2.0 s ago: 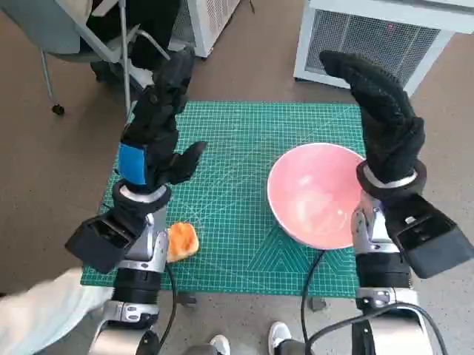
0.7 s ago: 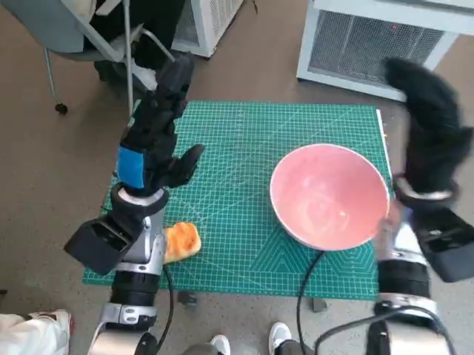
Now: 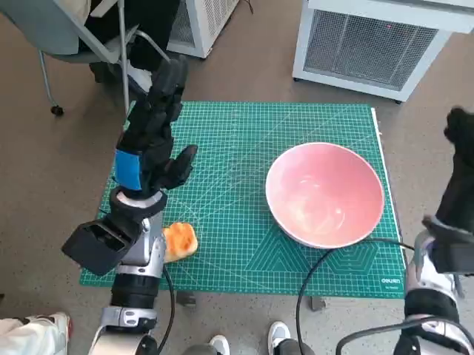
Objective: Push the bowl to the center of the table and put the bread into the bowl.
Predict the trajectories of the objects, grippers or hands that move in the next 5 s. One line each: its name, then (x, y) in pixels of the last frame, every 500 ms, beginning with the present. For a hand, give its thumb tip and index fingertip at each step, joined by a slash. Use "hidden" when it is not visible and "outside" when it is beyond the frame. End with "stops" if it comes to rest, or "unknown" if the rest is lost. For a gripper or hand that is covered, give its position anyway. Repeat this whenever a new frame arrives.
pink bowl: (326, 196) (326, 196) (324, 194) (311, 186) (292, 176) (276, 172) stops
left robot hand: (195, 146)/(182, 57) (194, 147)/(181, 60) (191, 149)/(177, 62) (186, 151)/(172, 64) (179, 156)/(166, 68) (175, 158)/(157, 72) (159, 177)/(141, 95) (155, 212)/(159, 142) (163, 240)/(173, 179) (176, 251)/(184, 194) (175, 257)/(187, 206)
right robot hand: (473, 144)/(455, 110) (460, 165)/(434, 140) (433, 166)/(402, 151) (409, 148)/(379, 136) (394, 131)/(361, 119) (376, 114)/(344, 106) (383, 104)/(348, 93) (409, 79)/(359, 48) (413, 112)/(320, 44) (411, 118)/(321, 55) (407, 122)/(315, 57)

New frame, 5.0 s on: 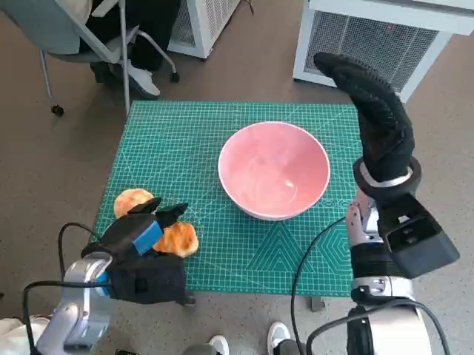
oblong ridged bread: (166, 245) (166, 245) (166, 245) (165, 241) (152, 215) (166, 162) (194, 111) (261, 116) (267, 137) (269, 177) (272, 180)
left robot hand: (175, 257)/(187, 206) (179, 257)/(190, 208) (179, 256)/(191, 217) (181, 256)/(194, 217) (168, 234)/(180, 192) (184, 184)/(199, 134) (211, 135)/(232, 79) (270, 138)/(301, 87) (271, 152)/(302, 108) (255, 161)/(293, 112) (209, 165)/(245, 92)
right robot hand: (407, 122)/(315, 57) (410, 124)/(317, 58) (408, 124)/(317, 59) (411, 124)/(320, 59) (409, 125)/(318, 60) (410, 125)/(318, 60) (411, 124)/(319, 59) (414, 123)/(321, 56) (420, 126)/(325, 55) (426, 127)/(331, 54) (427, 129)/(331, 55)

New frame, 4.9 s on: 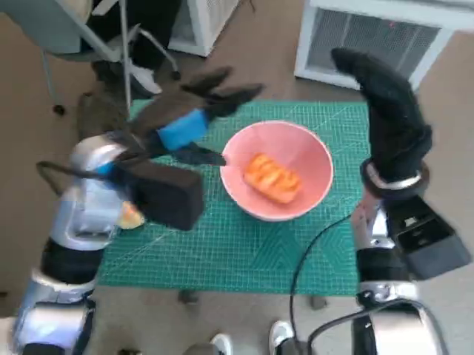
round bread bun: (127, 209) (127, 209) (127, 209) (127, 209) (127, 209) (127, 207) (128, 184) (143, 145) (203, 151) (263, 157) (272, 169)
left robot hand: (224, 160)/(263, 87) (150, 182)/(172, 110) (118, 203)/(132, 134) (125, 218)/(138, 158) (131, 221)/(148, 179) (133, 221)/(152, 193) (136, 201)/(152, 173) (152, 164)/(167, 131) (207, 169)/(229, 141) (262, 173)/(291, 150) (271, 163)/(289, 118)
right robot hand: (429, 128)/(333, 53) (420, 132)/(323, 60) (413, 133)/(316, 65) (413, 130)/(315, 66) (418, 127)/(317, 63) (422, 127)/(319, 60) (423, 127)/(320, 59) (423, 127)/(320, 59) (422, 128)/(320, 60) (421, 129)/(320, 61) (426, 127)/(324, 57)

